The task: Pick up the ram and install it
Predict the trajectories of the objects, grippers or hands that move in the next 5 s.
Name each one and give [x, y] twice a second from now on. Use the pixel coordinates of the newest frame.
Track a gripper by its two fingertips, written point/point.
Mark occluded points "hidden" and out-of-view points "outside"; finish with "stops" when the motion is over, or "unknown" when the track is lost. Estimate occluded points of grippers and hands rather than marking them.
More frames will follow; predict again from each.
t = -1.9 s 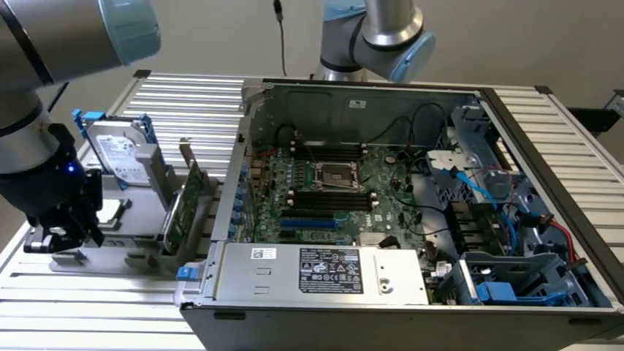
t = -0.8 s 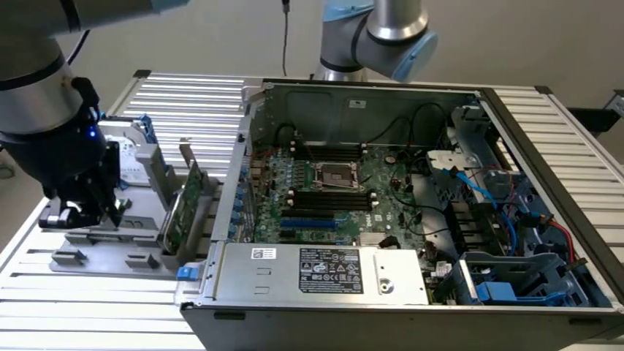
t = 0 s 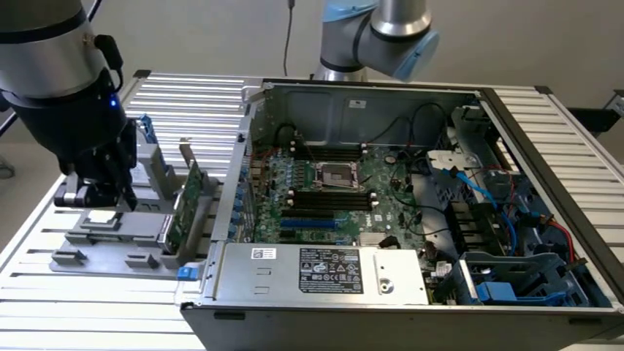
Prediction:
green RAM stick: [118, 204] [131, 192] [144, 180] [157, 168] [173, 157] [191, 149] [213, 148] [235, 148] [258, 150] [279, 150] [292, 146]
gripper: [128, 205]/[127, 208] [141, 193]/[140, 196] [155, 181]/[154, 183] [170, 168]/[169, 170] [188, 157]/[187, 160] [207, 149]/[206, 151] [227, 148]/[227, 150] [250, 148]/[249, 151] [272, 150]/[272, 153] [294, 153]/[294, 155] [315, 152]/[315, 154]

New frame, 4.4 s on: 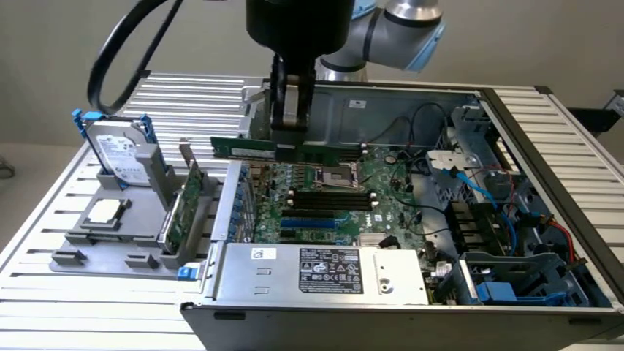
green RAM stick: [276, 151] [289, 147] [302, 143] [315, 139] [328, 134] [333, 129] [336, 124] [339, 118] [342, 112] stops
gripper: [290, 152]/[290, 155] [311, 152]/[311, 155] [327, 150]/[327, 152] [332, 143]/[333, 145] [338, 135]/[338, 137] [343, 129]/[343, 131] [346, 123]/[346, 125] [348, 117]/[348, 119] [347, 112]/[347, 113] stops

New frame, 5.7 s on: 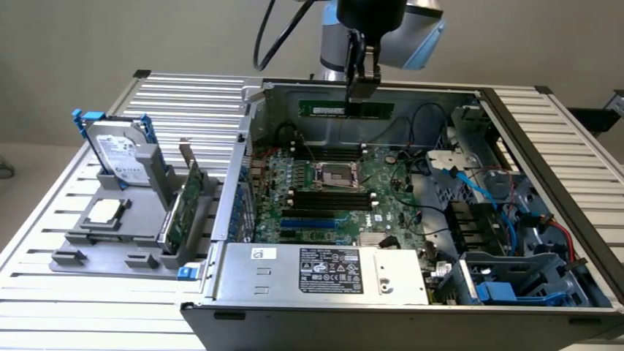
green RAM stick: [346, 110] [346, 111] [344, 115] [343, 121] [342, 127] [342, 136] [341, 145] [340, 153] [340, 158] [339, 162] [339, 165]
gripper: [350, 110]/[351, 111] [350, 111]/[350, 112] [349, 116]/[349, 117] [347, 121]/[347, 123] [347, 129]/[347, 130] [346, 137]/[347, 139] [346, 146]/[346, 148] [346, 155]/[346, 157] [345, 162]/[346, 164] [345, 166]/[345, 167] [343, 167]/[344, 168]

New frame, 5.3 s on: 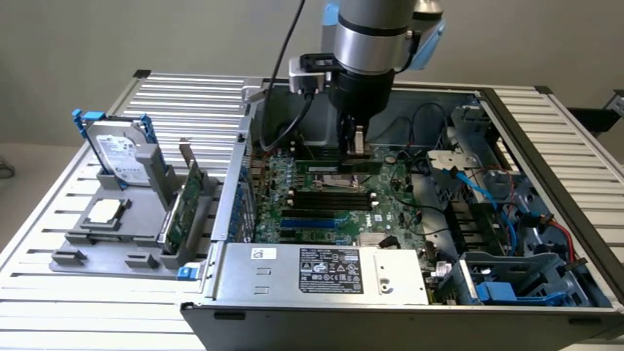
green RAM stick: [338, 168] [338, 170] [338, 173] [337, 176] [337, 180] [336, 183] [335, 187] [335, 190] stops
gripper: [343, 168]/[343, 169] [342, 170]/[342, 172] [340, 172]/[340, 174] [342, 176]/[342, 178] [341, 180]/[341, 181] [340, 183]/[340, 185] [339, 187]/[340, 189] [338, 190]/[339, 192] stops

